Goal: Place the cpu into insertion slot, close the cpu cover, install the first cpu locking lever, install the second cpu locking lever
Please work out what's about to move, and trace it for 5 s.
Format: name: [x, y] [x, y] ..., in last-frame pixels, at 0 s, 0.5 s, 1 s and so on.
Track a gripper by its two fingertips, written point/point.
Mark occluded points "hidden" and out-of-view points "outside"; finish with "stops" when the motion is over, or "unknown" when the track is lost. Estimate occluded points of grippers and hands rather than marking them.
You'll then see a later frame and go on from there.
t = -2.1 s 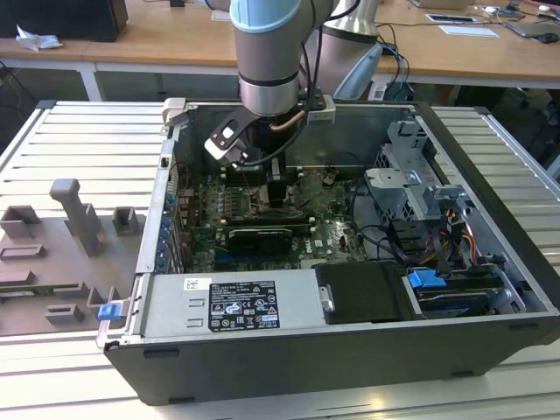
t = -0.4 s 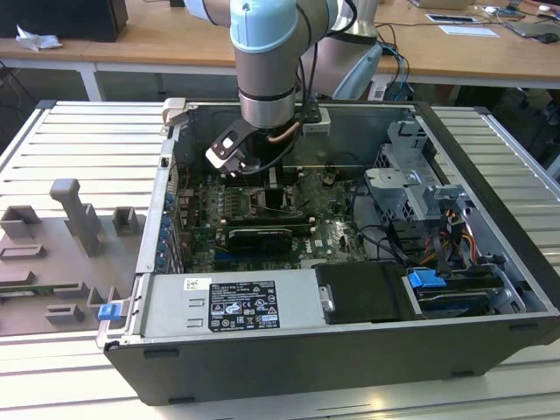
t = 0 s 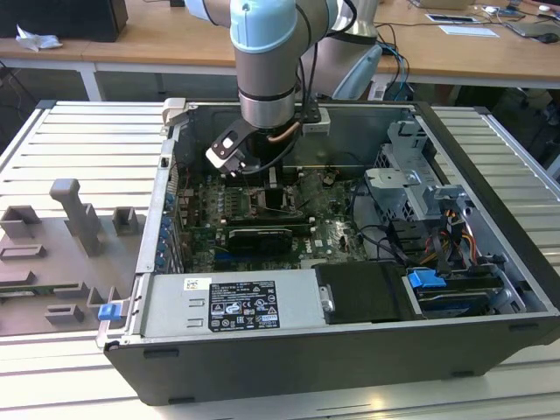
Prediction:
gripper: [274, 212]/[273, 194] [274, 213]/[273, 194] [274, 213]/[272, 193] [274, 210]/[272, 189] [272, 198]/[272, 198] [272, 197]/[272, 197] [272, 196]/[272, 196] [272, 192]/[272, 192] [274, 192]/[274, 191] [274, 186]/[274, 186] [276, 184]/[276, 184]

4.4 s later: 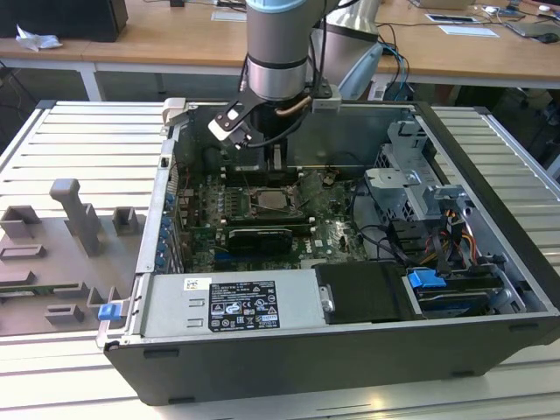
gripper: [274, 187]/[274, 187] [275, 185]/[275, 185] [279, 182]/[279, 182] [286, 181]/[286, 180] [287, 176]/[287, 176] [294, 176]/[294, 176] [300, 175]/[300, 175] [311, 174]/[311, 174] [321, 174]/[321, 174] [325, 175]/[325, 175] [328, 176]/[328, 176]

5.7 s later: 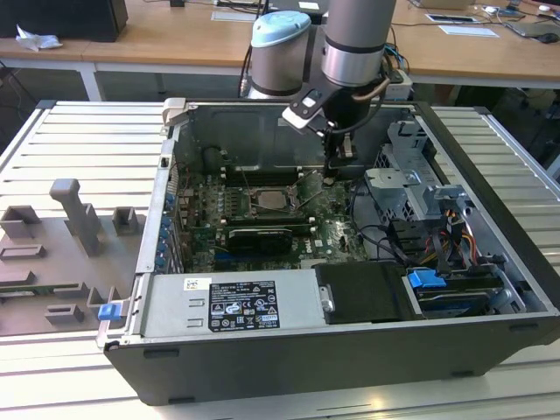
metal CPU socket cover: [308, 188] [308, 188] [308, 188] [307, 188] [305, 187] [303, 186] [301, 186] [299, 185] [297, 185] stops
gripper: [330, 176]/[330, 176] [331, 177]/[331, 177] [331, 179]/[331, 178] [330, 181]/[330, 181] [323, 181]/[323, 181] [321, 181]/[321, 181] [320, 181]/[320, 181] [317, 181]/[317, 181] [312, 182]/[312, 181] [307, 182]/[307, 182] [304, 182]/[304, 182]

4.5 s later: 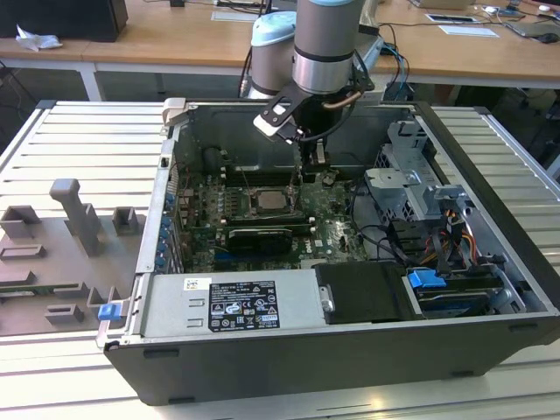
metal CPU socket cover: [296, 185] [294, 184] [286, 190] [273, 200] stops
gripper: [307, 182]/[307, 182] [304, 182]/[304, 182] [301, 183]/[300, 183] [295, 183]/[295, 183] [286, 186]/[285, 185] [280, 186]/[280, 186] [279, 186]/[279, 186] [279, 186]/[278, 186] [279, 186]/[278, 185] [279, 184]/[279, 183] [280, 172]/[280, 172]

